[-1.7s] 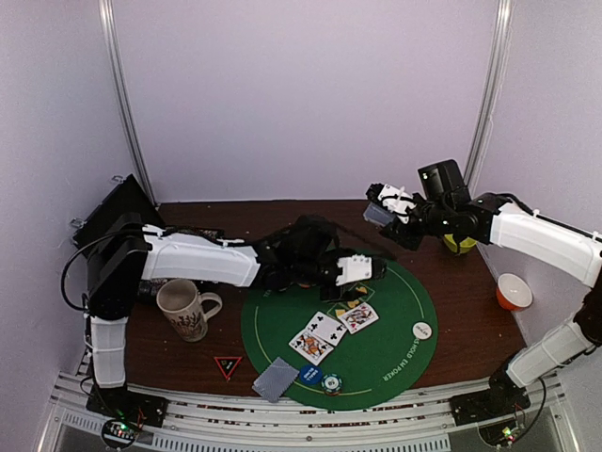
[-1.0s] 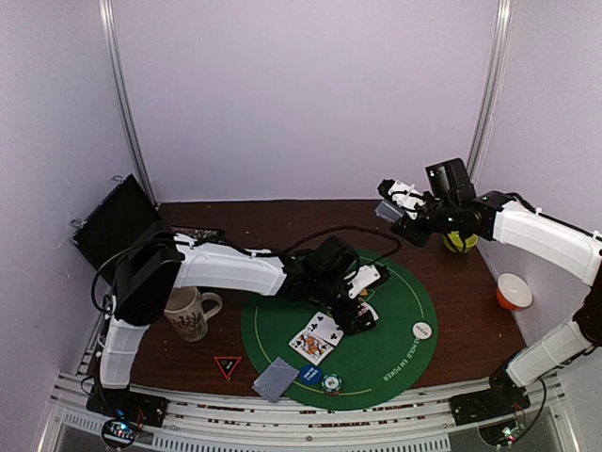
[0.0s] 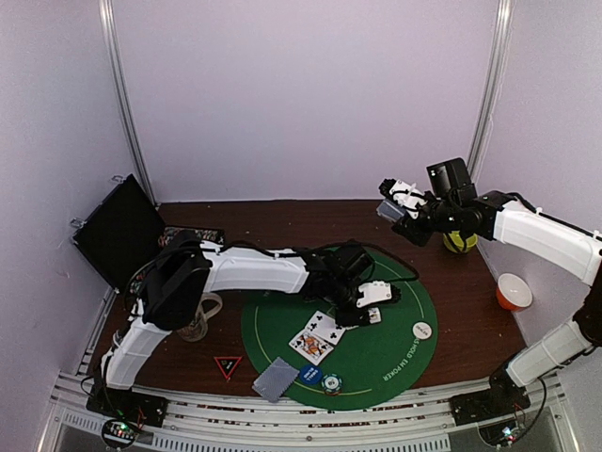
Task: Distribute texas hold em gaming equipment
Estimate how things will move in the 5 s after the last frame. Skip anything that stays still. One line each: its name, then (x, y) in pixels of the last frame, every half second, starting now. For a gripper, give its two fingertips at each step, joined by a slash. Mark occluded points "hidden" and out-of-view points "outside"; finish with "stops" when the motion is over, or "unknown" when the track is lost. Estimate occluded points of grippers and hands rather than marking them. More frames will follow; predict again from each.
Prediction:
face-up spades court card: (360, 316) (356, 315) (351, 314) (347, 313) (345, 311) stops
blue-backed card deck: (391, 212) (392, 212) (392, 212) (392, 212) (392, 213) (389, 214) (375, 221) (354, 237) stops
left gripper: (369, 321)/(346, 326) (362, 320)/(342, 324) (356, 320)/(337, 322) (351, 319)/(334, 320) (348, 315)/(332, 317) (345, 292)/(331, 295) (344, 212)/(341, 216) (349, 221)/(345, 230) (349, 223)/(343, 234) (345, 223)/(339, 230) (339, 222)/(336, 226)
right gripper: (387, 202)/(394, 223) (387, 202)/(394, 223) (387, 202)/(394, 223) (388, 202)/(394, 223) (387, 202)/(394, 224) (385, 203)/(392, 225) (372, 210)/(378, 232) (351, 227)/(359, 248) stops

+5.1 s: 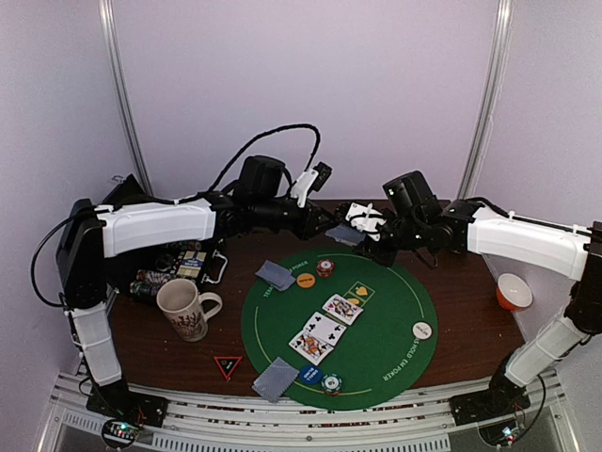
blue-backed card deck: (351, 236) (354, 233) (358, 230) (367, 228) (378, 220) (389, 213) (399, 206) stops
blue-backed playing card: (343, 234) (346, 228) (346, 220) (341, 215) (349, 241) (356, 268) (361, 291) (361, 295) (360, 297) stops
left gripper: (339, 221)/(336, 226) (337, 220)/(335, 224) (333, 215)/(332, 218) (326, 208)/(326, 211) (335, 234)/(334, 237) (343, 260)/(342, 264) (349, 282)/(347, 286) (351, 285)/(346, 289) (351, 286)/(345, 291) (349, 283)/(342, 287) (349, 278)/(341, 283)
right gripper: (347, 228)/(355, 248) (350, 224)/(357, 244) (354, 221)/(362, 241) (362, 217)/(370, 239) (373, 210)/(381, 232) (385, 202)/(391, 225) (394, 196)/(401, 218) stops

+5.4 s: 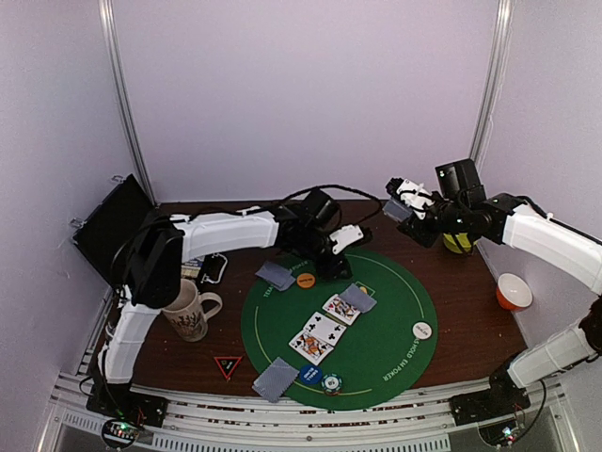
blue-backed card deck: (397, 211) (388, 216) (367, 230) (359, 236) (358, 235) (359, 234) (363, 232) (379, 233) (407, 234) (425, 229) (425, 229)
blue-backed playing card: hidden hidden hidden hidden (357, 233) (355, 231) (351, 225) (339, 216) (341, 226) (373, 257) (373, 275)
left gripper: (352, 274)/(342, 278) (349, 210)/(345, 214) (357, 213)/(353, 220) (359, 219)/(353, 227) (358, 222)/(353, 228) (351, 219)/(348, 225) (344, 214)/(342, 219) (330, 206)/(328, 210) (333, 217)/(331, 221) (368, 248)/(365, 252) (369, 267)/(364, 272)
right gripper: (392, 201)/(400, 223) (384, 206)/(390, 228) (364, 219)/(370, 241) (356, 226)/(363, 248) (356, 225)/(362, 247) (356, 224)/(362, 246) (359, 223)/(365, 245) (376, 223)/(382, 245) (403, 224)/(409, 245) (422, 219)/(426, 240) (422, 219)/(426, 240)

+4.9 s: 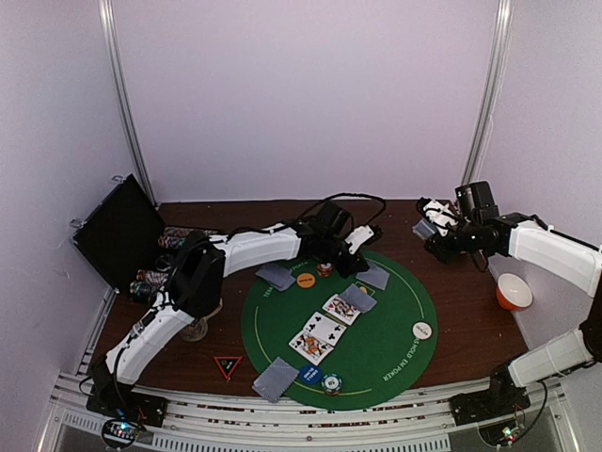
blue-backed card deck: (425, 229) (425, 229) (425, 229) (424, 230) (422, 234) (406, 272) (398, 318) (392, 365) stops
left gripper: (369, 266)/(364, 271) (371, 271)/(364, 276) (369, 273)/(361, 279) (369, 274)/(359, 279) (366, 268)/(354, 273) (334, 210)/(326, 216) (310, 200)/(303, 207) (292, 212)/(284, 218) (284, 209)/(274, 218) (250, 211)/(240, 221) (181, 220)/(174, 231)
right gripper: (422, 219)/(426, 240) (422, 219)/(426, 240) (422, 220)/(426, 241) (421, 221)/(425, 241) (419, 225)/(423, 246) (401, 262)/(410, 283) (390, 310)/(402, 327) (381, 360)/(395, 372) (376, 356)/(394, 374) (385, 325)/(403, 348) (421, 260)/(428, 281)

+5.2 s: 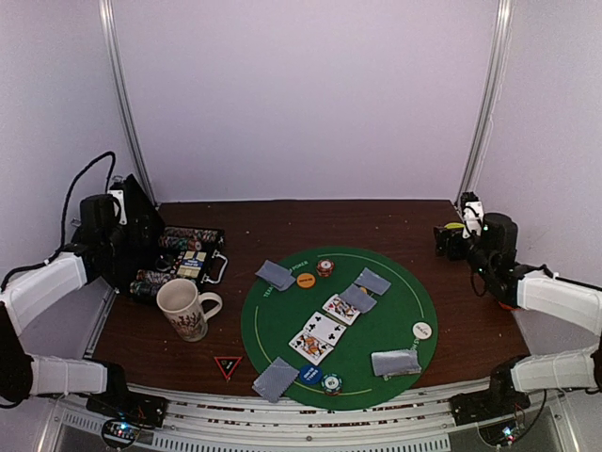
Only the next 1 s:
left gripper: (150, 224)/(145, 235) (156, 246)/(147, 254) (161, 270)/(149, 275)
right gripper: (436, 232)/(438, 252) (446, 256)/(445, 277) (443, 256)/(442, 277)

